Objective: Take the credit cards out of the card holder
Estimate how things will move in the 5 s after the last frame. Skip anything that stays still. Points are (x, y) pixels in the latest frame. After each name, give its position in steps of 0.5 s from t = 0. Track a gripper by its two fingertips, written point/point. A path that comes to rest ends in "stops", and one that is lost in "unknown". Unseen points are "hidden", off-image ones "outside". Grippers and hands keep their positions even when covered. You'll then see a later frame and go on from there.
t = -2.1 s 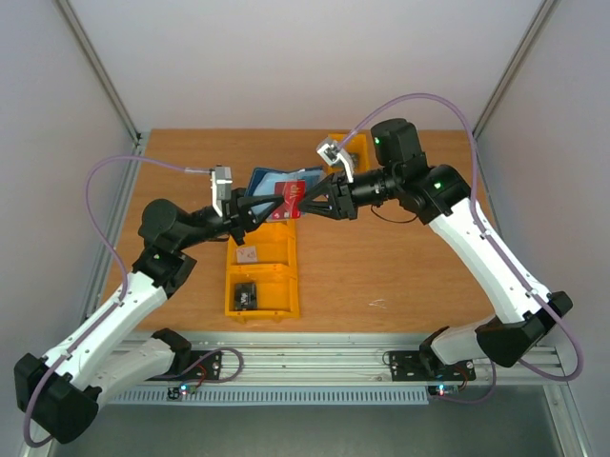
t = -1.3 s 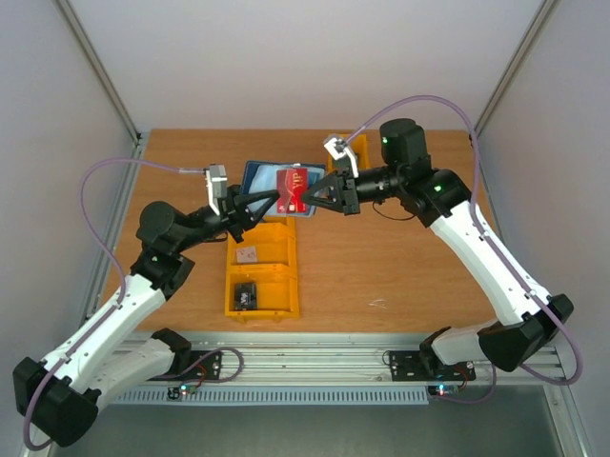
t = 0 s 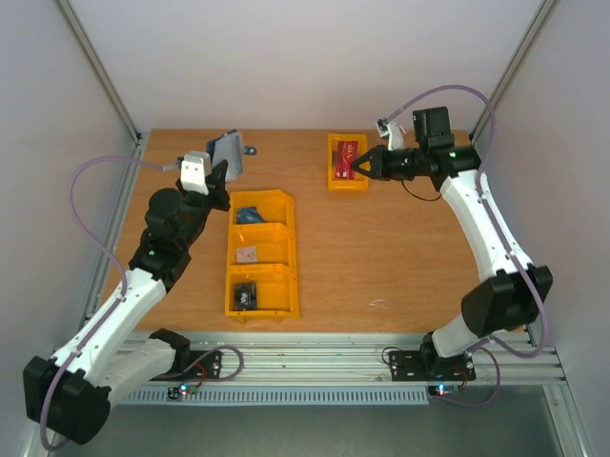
dark blue card holder: (227, 157) (215, 134) (223, 131) (225, 134) (227, 147) (229, 161) (235, 165) (235, 167) (243, 157) (251, 147) (259, 148)
red credit card: (346, 160) (346, 135) (348, 143) (347, 200) (345, 238) (338, 244) (323, 243) (316, 250) stops
robot's left gripper: (223, 159)/(224, 159) (214, 133)/(215, 133) (219, 127)/(220, 127) (223, 129)/(224, 129) (224, 146)/(224, 146) (228, 160)/(229, 160) (233, 163)/(233, 163) (233, 165)/(233, 165) (233, 166)/(234, 166) (243, 160)/(243, 160) (255, 150)/(255, 151)
robot's right gripper: (351, 166)/(351, 166) (350, 140)/(350, 140) (351, 146)/(351, 146) (347, 215)/(347, 215) (348, 239)/(348, 239) (348, 249)/(348, 249) (326, 247)/(326, 247) (323, 253)/(323, 253) (325, 257)/(330, 257) (318, 201)/(329, 196) (293, 166)/(301, 144)

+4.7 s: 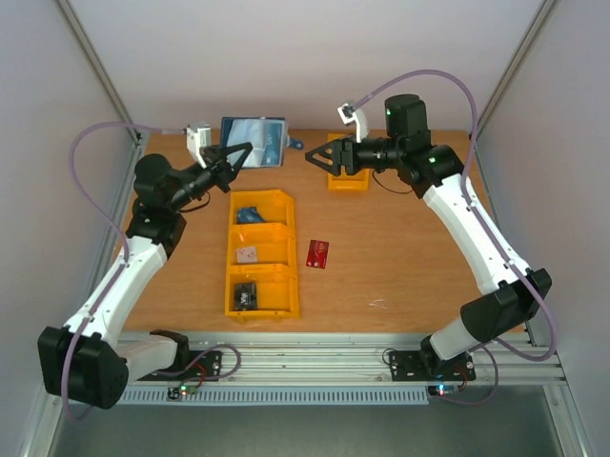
dark blue card holder: (254, 143) (263, 156) (267, 166) (276, 165) (291, 154) (270, 178) (262, 188) (258, 182) stops
blue credit card: (271, 144) (285, 158) (290, 168) (295, 167) (304, 157) (285, 180) (279, 190) (276, 185) (274, 182) stops
robot's left gripper: (250, 143)/(250, 143) (260, 159)/(261, 160) (258, 168)/(258, 169) (248, 160)/(256, 175) (236, 166)/(249, 182) (269, 183)/(272, 190) (267, 187)/(270, 194) (266, 184)/(267, 185) (262, 180)/(262, 180) (255, 180)/(255, 180) (255, 182)/(256, 184)
robot's right gripper: (306, 164)/(315, 149) (288, 174)/(294, 148) (286, 191)/(287, 164) (286, 182)/(286, 181) (311, 156)/(312, 155) (278, 190)/(279, 189) (276, 202)/(277, 200) (273, 196)/(274, 194) (273, 191)/(273, 187) stops

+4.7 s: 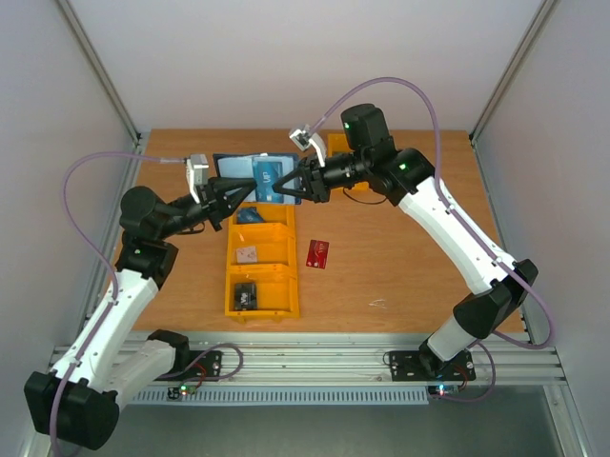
dark blue card holder: (256, 178) (259, 178) (260, 179) (261, 181) (261, 182) (261, 183) (264, 183) (267, 182) (268, 179) (286, 175) (323, 185)
robot's left gripper: (254, 180)/(254, 180) (259, 183)/(260, 186) (260, 185)/(260, 185) (259, 187)/(259, 187) (258, 186)/(259, 187) (256, 185)/(256, 185) (254, 183)/(254, 183) (261, 184)/(263, 190) (263, 187)/(263, 187) (259, 185)/(259, 185) (254, 180)/(254, 180)
robot's right gripper: (275, 189)/(275, 188) (275, 191)/(275, 190) (280, 191)/(280, 188) (288, 193)/(288, 187) (289, 192)/(289, 191) (289, 194)/(289, 193) (294, 191)/(294, 190) (294, 190)/(294, 189) (294, 191)/(294, 190) (307, 186)/(307, 185) (350, 182)/(350, 182)

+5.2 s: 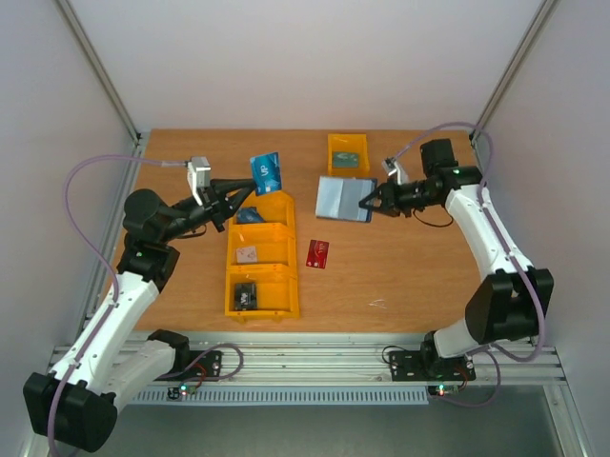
dark blue card holder: (345, 199) (364, 236) (373, 254) stops
blue credit card: (266, 174) (266, 176) (267, 177) (271, 181) (272, 183) (302, 157) (310, 141) (310, 132) (281, 160) (253, 187) (243, 199)
robot's left gripper: (254, 180)/(254, 180) (254, 182)/(254, 182) (254, 182)/(254, 182) (259, 187)/(259, 187) (259, 188)/(259, 188) (223, 172)/(252, 181) (192, 191)/(226, 190) (185, 197)/(219, 193) (186, 202)/(219, 198) (188, 221)/(220, 215) (193, 220)/(223, 211)
robot's right gripper: (360, 205)/(360, 205) (375, 251)/(376, 252) (394, 217)/(413, 212) (299, 187)/(305, 161) (278, 182)/(278, 180) (306, 156)/(306, 156) (328, 136)/(328, 136) (319, 125)/(319, 125) (302, 127)/(302, 127) (252, 184)/(252, 184) (245, 194)/(245, 194)

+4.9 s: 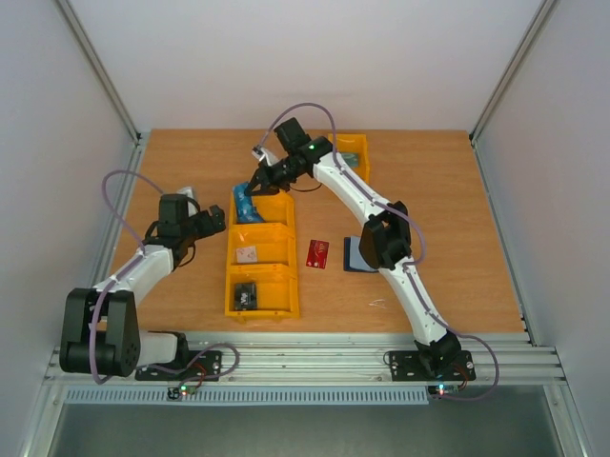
blue credit card: (243, 198) (245, 204) (246, 209) (248, 214) (249, 215) stops
robot's left gripper: (193, 220)/(223, 211) (195, 233)/(223, 220) (196, 232)/(223, 219) (196, 232)/(223, 219) (196, 232)/(223, 219) (202, 234)/(230, 223) (203, 232)/(231, 220) (203, 231)/(231, 220) (193, 224)/(222, 213) (190, 214)/(220, 205) (191, 215)/(221, 205)
robot's right gripper: (245, 195)/(245, 195) (245, 200)/(245, 200) (248, 209)/(248, 209) (243, 208)/(252, 207) (259, 208)/(265, 204) (266, 219)/(268, 216) (257, 219)/(259, 217) (259, 208)/(262, 205) (308, 164)/(314, 160) (401, 243)/(424, 253) (388, 254)/(403, 265)

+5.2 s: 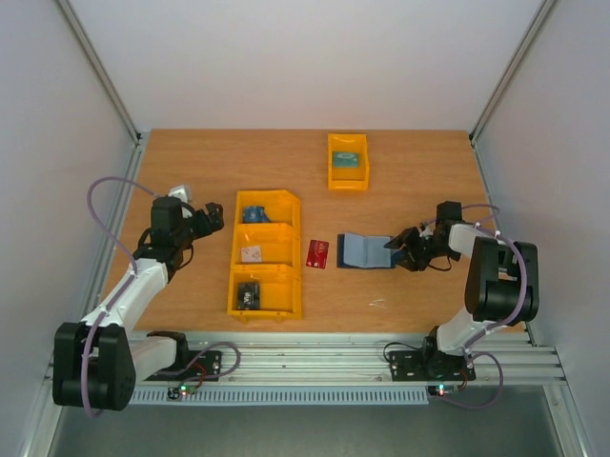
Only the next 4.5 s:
dark blue card holder: (367, 251) (357, 246) (358, 243) (351, 221) (319, 183) (301, 159) (294, 150) (290, 153) (286, 156) (284, 157)
robot's left gripper: (191, 215)/(221, 206) (192, 215)/(221, 206) (205, 204)/(232, 200) (249, 189)/(268, 197) (269, 170)/(283, 187) (270, 163)/(283, 180) (264, 160)/(278, 174) (275, 158)/(284, 172) (279, 164)/(279, 165) (280, 168)/(280, 168)
robot's right gripper: (384, 249)/(394, 258) (381, 251)/(382, 252) (384, 234)/(384, 234) (376, 207)/(376, 207) (344, 173)/(344, 173) (325, 151)/(325, 151) (321, 141)/(321, 141) (314, 141)/(314, 141) (313, 161)/(318, 152) (304, 177)/(310, 162)

